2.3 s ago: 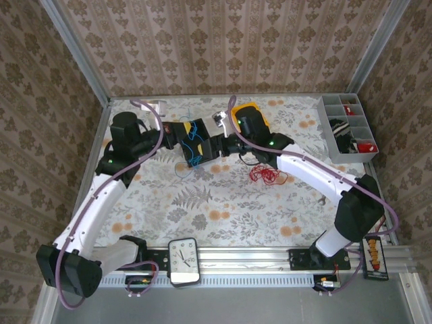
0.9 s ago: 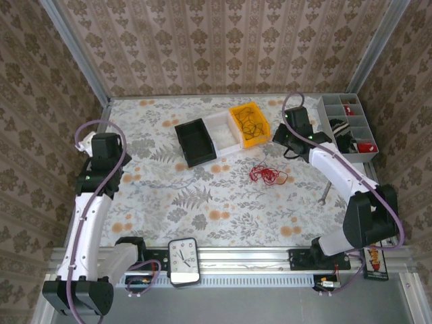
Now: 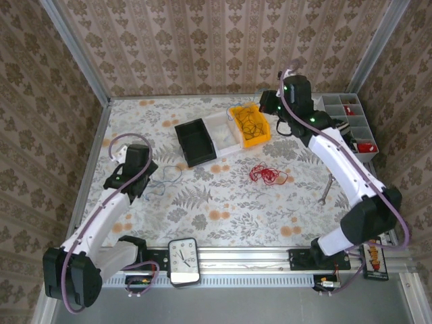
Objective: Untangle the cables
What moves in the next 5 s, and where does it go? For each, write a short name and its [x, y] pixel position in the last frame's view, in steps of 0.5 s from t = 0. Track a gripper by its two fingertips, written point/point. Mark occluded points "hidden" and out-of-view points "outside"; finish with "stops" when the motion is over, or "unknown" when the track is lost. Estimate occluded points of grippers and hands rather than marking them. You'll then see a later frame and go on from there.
blue cable: [163, 182] [163, 182] [163, 182] [163, 181] [163, 181] [163, 181] [163, 180] [165, 175] [177, 145] [201, 99] [212, 107]
blue cable: [236, 112] [223, 122] [218, 132] [219, 134] [218, 131] [219, 129] [220, 131] [223, 133] stops
robot's left gripper: [143, 165]/[144, 165] [143, 167]/[143, 167] [144, 165]/[145, 164] [146, 162]/[146, 162] [147, 162]/[147, 162] [147, 161]/[147, 161] [148, 162]/[149, 161] [151, 155]/[151, 155] [169, 110]/[169, 110] [192, 37]/[192, 37] [207, 53]/[207, 53]
robot's right gripper: [264, 96]/[264, 96] [242, 98]/[243, 98] [232, 114]/[232, 114] [241, 125]/[241, 125] [236, 116]/[236, 116] [238, 107]/[239, 107] [236, 122]/[237, 122] [225, 126]/[239, 126] [245, 122]/[258, 124] [257, 131]/[271, 133] [266, 129]/[279, 132]

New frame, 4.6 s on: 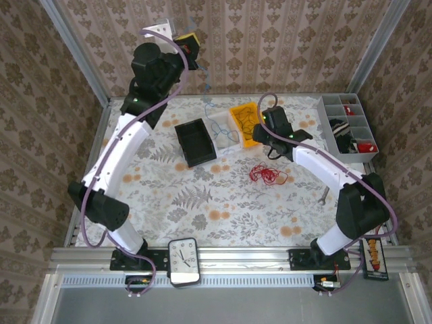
blue cable: [206, 89] [213, 111] [219, 126] stops
red cable: [262, 173] [262, 173] [262, 173] [262, 173] [262, 173] [262, 173] [262, 173] [262, 173] [259, 178] [249, 182] [227, 186]
red cable: [265, 173] [265, 173] [265, 173] [265, 173] [265, 173] [265, 173] [265, 173] [265, 173] [262, 177] [252, 182] [232, 186]
red cable: [269, 176] [269, 176] [269, 176] [269, 176] [269, 176] [269, 176] [269, 176] [269, 176] [266, 179] [256, 184] [235, 189]
red cable: [274, 176] [274, 176] [274, 176] [274, 176] [274, 176] [274, 176] [274, 176] [274, 176] [270, 182] [260, 187] [240, 190]
robot's left gripper: [193, 36]/[193, 36] [210, 61]/[211, 61] [217, 97]/[218, 97] [218, 116]/[219, 116] [214, 116]/[224, 115] [206, 113]/[222, 111] [172, 137]/[188, 132] [237, 157]/[249, 163] [254, 172]/[257, 174] [242, 176]/[243, 177] [222, 182]/[223, 182]
robot's right gripper: [259, 131]/[272, 134] [267, 129]/[280, 132] [270, 131]/[283, 134] [270, 131]/[283, 134] [270, 131]/[283, 134] [270, 131]/[283, 134] [264, 143]/[276, 145] [281, 156]/[293, 160] [282, 159]/[294, 164] [265, 173]/[276, 177] [250, 185]/[261, 186]

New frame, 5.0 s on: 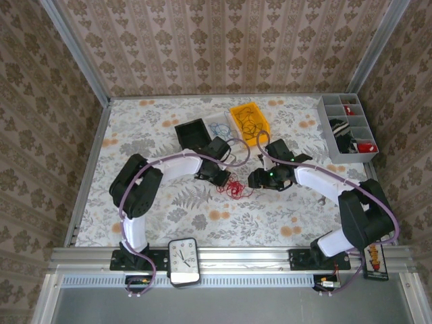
red cable: [227, 186] [226, 187] [226, 187] [213, 190] [200, 193] [195, 191] [210, 184] [209, 183] [196, 177] [182, 163] [187, 139]
red cable: [232, 186] [229, 186] [229, 186] [221, 188] [212, 190] [204, 190] [219, 185] [219, 185] [230, 177] [248, 168] [247, 165]
red cable: [235, 189] [233, 189] [233, 189] [230, 186] [232, 183] [249, 184] stops
red cable: [240, 190] [238, 190] [238, 190] [244, 184] [250, 178] [257, 174] [250, 179] [247, 181] [257, 178] [271, 174] [272, 173]
robot's left gripper: [222, 182]/[223, 182] [221, 180]/[222, 181] [222, 180]/[223, 181] [212, 184]/[213, 184] [185, 188]/[186, 188] [191, 184]/[192, 184] [208, 177]/[210, 177] [211, 179]/[212, 179] [187, 174]/[188, 174] [175, 167]/[176, 167] [179, 134]/[180, 133]
robot's right gripper: [250, 185]/[261, 186] [246, 193]/[257, 192] [245, 192]/[256, 191] [250, 189]/[260, 188] [270, 177]/[279, 178] [272, 167]/[282, 169] [235, 175]/[245, 173] [222, 181]/[230, 179] [244, 170]/[245, 170] [265, 164]/[265, 164] [262, 159]/[262, 159]

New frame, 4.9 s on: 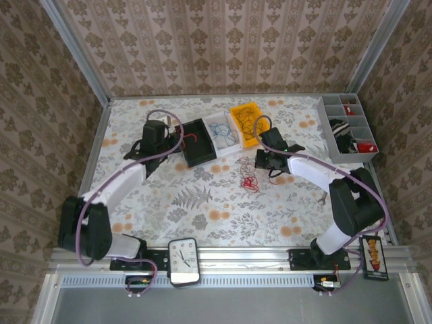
red cable: [246, 166] [248, 161] [222, 147] [196, 134] [196, 140] hidden hidden [196, 140] stops
red cable: [249, 184] [249, 184] [249, 184] [249, 184] [249, 184] [249, 184] [251, 185] [253, 186] [236, 174] [214, 160] [196, 148]
robot's left gripper: [177, 139]/[178, 138] [177, 132]/[193, 127] [150, 144]/[167, 132] [130, 173]/[145, 157] [134, 169]/[150, 155] [198, 151]/[216, 151] [245, 166]/[256, 174] [250, 181]/[251, 182] [216, 129]/[216, 129] [187, 131]/[203, 128] [177, 135]/[194, 130]
robot's right gripper: [262, 161]/[262, 161] [262, 153]/[263, 153] [245, 133]/[245, 133] [211, 120]/[211, 120] [202, 130]/[211, 129] [255, 147]/[265, 149] [279, 159]/[289, 162] [283, 155]/[292, 159] [282, 157]/[291, 161] [280, 158]/[289, 162] [274, 164]/[285, 169]

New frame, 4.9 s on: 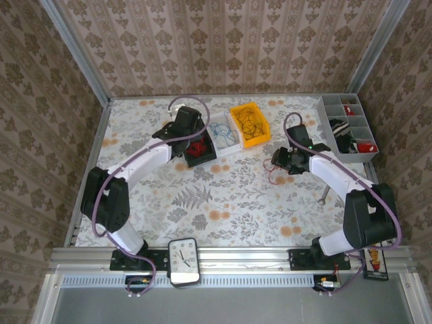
red cable: [275, 171] [274, 170] [273, 169] [271, 169] [273, 169] [247, 144] [197, 140] stops
robot's left gripper: [178, 131]/[196, 126] [175, 140]/[192, 135] [179, 140]/[195, 135] [180, 140]/[196, 135] [179, 140]/[196, 136] [160, 146]/[175, 138] [140, 161]/[154, 150] [142, 161]/[156, 150] [105, 178]/[124, 163] [110, 179]/[132, 170] [114, 161]/[137, 154]
robot's right gripper: [276, 161]/[286, 166] [268, 168]/[280, 174] [262, 161]/[276, 170] [265, 157]/[274, 165] [269, 164]/[270, 164] [237, 136]/[237, 136] [188, 131]/[198, 131] [208, 123]/[219, 124] [300, 144]/[316, 150] [295, 153]/[319, 156] [290, 151]/[313, 152]

